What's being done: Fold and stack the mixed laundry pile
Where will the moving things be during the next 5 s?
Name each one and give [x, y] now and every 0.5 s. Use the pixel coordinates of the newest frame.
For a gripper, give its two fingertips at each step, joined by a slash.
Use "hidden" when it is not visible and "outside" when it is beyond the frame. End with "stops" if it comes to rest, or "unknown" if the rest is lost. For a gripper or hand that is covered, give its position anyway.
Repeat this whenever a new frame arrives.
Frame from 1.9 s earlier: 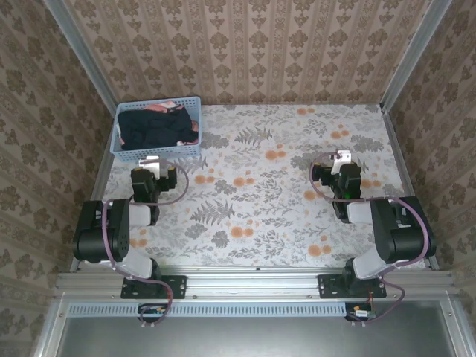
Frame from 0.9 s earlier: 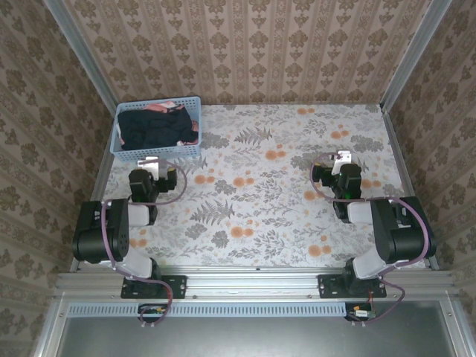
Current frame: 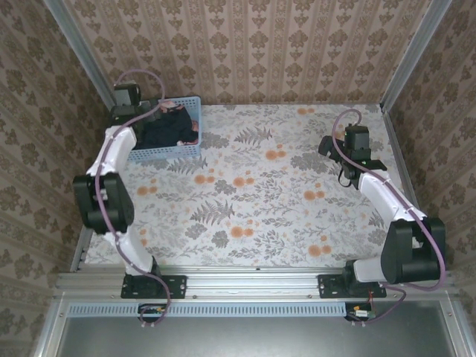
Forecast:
navy t-shirt: [155, 128] [157, 127] [172, 131] [209, 144] [246, 157] [253, 171] [252, 165] [275, 130] [265, 131] [272, 150] [277, 158]
robot's left gripper: [126, 113]/[152, 106] [155, 127]/[155, 127] [165, 72]/[165, 72] [252, 48]/[252, 48] [261, 67]/[261, 67] [230, 131]/[230, 131] [221, 124]/[221, 124] [209, 79]/[209, 79] [213, 57]/[213, 57] [223, 90]/[233, 90] [207, 116]/[232, 116]
robot's right gripper: [327, 143]/[353, 153] [326, 151]/[351, 160] [323, 145]/[348, 155] [328, 143]/[353, 153] [320, 145]/[340, 154] [271, 182]/[288, 185] [281, 186]/[282, 186] [332, 111]/[332, 111] [363, 101]/[363, 101] [334, 105]/[341, 107] [339, 129]/[361, 137]

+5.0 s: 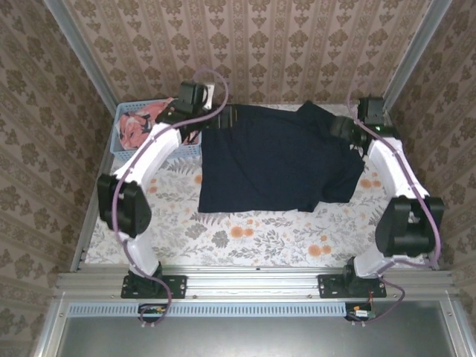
robot's left gripper: [207, 115]/[231, 116] [219, 174]/[241, 170] [209, 170]/[231, 165] [205, 163]/[227, 161] [212, 173]/[236, 173] [210, 186]/[217, 186] [212, 170]/[212, 170] [208, 166]/[214, 166] [210, 161]/[218, 161] [210, 156]/[220, 155] [209, 158]/[221, 157]
robot's right gripper: [338, 127]/[361, 136] [341, 187]/[353, 196] [345, 193]/[345, 193] [349, 187]/[359, 194] [341, 200]/[353, 208] [350, 200]/[350, 200] [362, 173]/[362, 173] [339, 159]/[354, 169] [336, 187]/[336, 187] [337, 215]/[337, 215] [333, 194]/[345, 200]

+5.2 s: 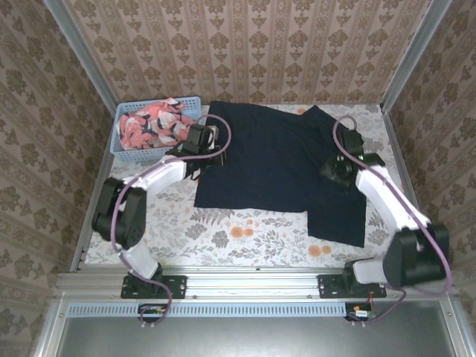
navy t-shirt: [285, 167] [286, 173] [290, 192] [291, 195] [291, 195] [291, 194] [292, 193] [292, 192] [292, 192] [293, 197] [293, 202]
robot's left gripper: [220, 155]/[222, 155] [225, 180]/[225, 180] [223, 216]/[223, 216] [228, 152]/[235, 152] [230, 168]/[237, 167] [229, 172]/[235, 171] [227, 172]/[239, 170] [206, 147]/[223, 143] [208, 153]/[217, 152] [206, 159]/[206, 159] [200, 170]/[214, 169]
robot's right gripper: [328, 171]/[338, 176] [313, 180]/[320, 183] [319, 212]/[327, 215] [327, 152]/[339, 158] [327, 155]/[333, 157] [342, 116]/[346, 117] [330, 131]/[348, 131] [352, 137]/[369, 143] [358, 148]/[363, 151] [369, 156]/[369, 156] [358, 177]/[368, 182]

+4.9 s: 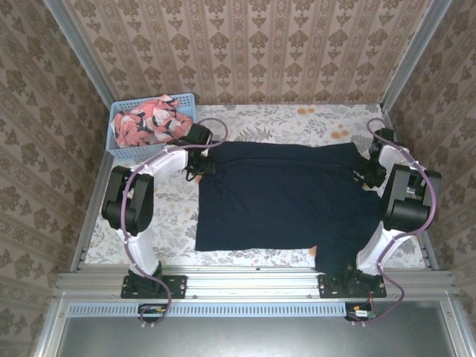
robot's left gripper: [204, 170]/[212, 170] [201, 141]/[223, 140] [199, 154]/[220, 153] [198, 155]/[219, 153] [199, 156]/[220, 154] [199, 156]/[220, 153] [197, 157]/[218, 155] [197, 157]/[218, 155] [198, 158]/[220, 156] [205, 165]/[224, 163] [219, 189]/[236, 186]
robot's right gripper: [358, 179]/[364, 183] [364, 131]/[376, 138] [349, 136]/[357, 140] [346, 141]/[356, 146] [347, 142]/[347, 142] [334, 189]/[342, 193] [331, 167]/[340, 172] [347, 166]/[358, 172] [343, 173]/[351, 179] [347, 173]/[347, 173] [335, 145]/[335, 145]

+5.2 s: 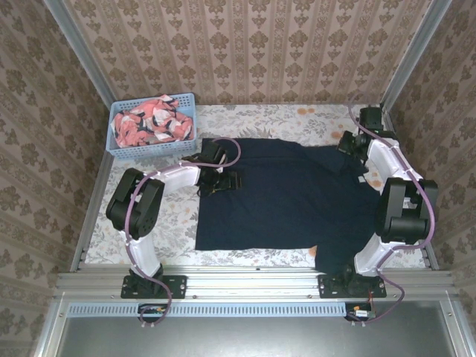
navy t-shirt: [292, 201] [292, 201] [292, 201] [292, 201] [292, 201] [290, 201] [293, 196] [293, 196] [293, 196] [293, 190] [292, 184]
robot's left gripper: [219, 188]/[236, 186] [219, 188]/[236, 186] [219, 188]/[236, 186] [218, 188]/[236, 186] [218, 188]/[236, 185] [218, 186]/[236, 184] [218, 185]/[241, 183] [211, 149]/[232, 146] [232, 140]/[245, 137] [224, 129]/[224, 129] [206, 126]/[218, 122]
robot's right gripper: [345, 148]/[345, 148] [349, 157]/[349, 157] [349, 149]/[357, 154] [352, 146]/[352, 146] [308, 139]/[308, 139] [302, 136]/[302, 136] [366, 98]/[384, 113] [333, 137]/[343, 142] [339, 165]/[345, 168] [353, 165]/[356, 168] [355, 150]/[360, 155]

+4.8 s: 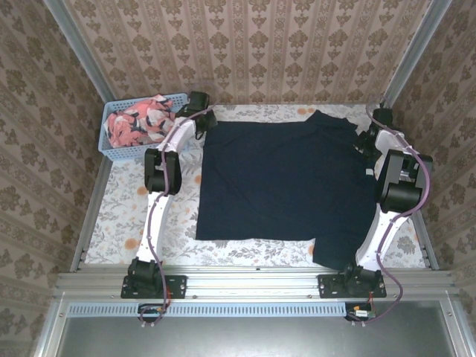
navy t-shirt: [292, 184] [292, 184] [292, 181] [292, 174] [292, 167] [292, 166] [284, 163] [283, 163] stops
robot's left gripper: [210, 124]/[210, 124] [222, 128]/[234, 125] [222, 146]/[233, 142] [213, 119]/[228, 112] [213, 121]/[235, 116] [218, 182]/[239, 177] [203, 170]/[222, 162] [201, 169]/[220, 161] [202, 169]/[221, 161] [203, 168]/[221, 159] [182, 179]/[203, 171]
robot's right gripper: [359, 150]/[363, 153] [340, 153]/[345, 156] [333, 148]/[336, 151] [325, 124]/[331, 130] [347, 130]/[368, 147] [344, 202]/[364, 218] [349, 214]/[365, 229] [339, 225]/[351, 237] [334, 231]/[345, 242] [338, 235]/[338, 235] [342, 216]/[342, 216]

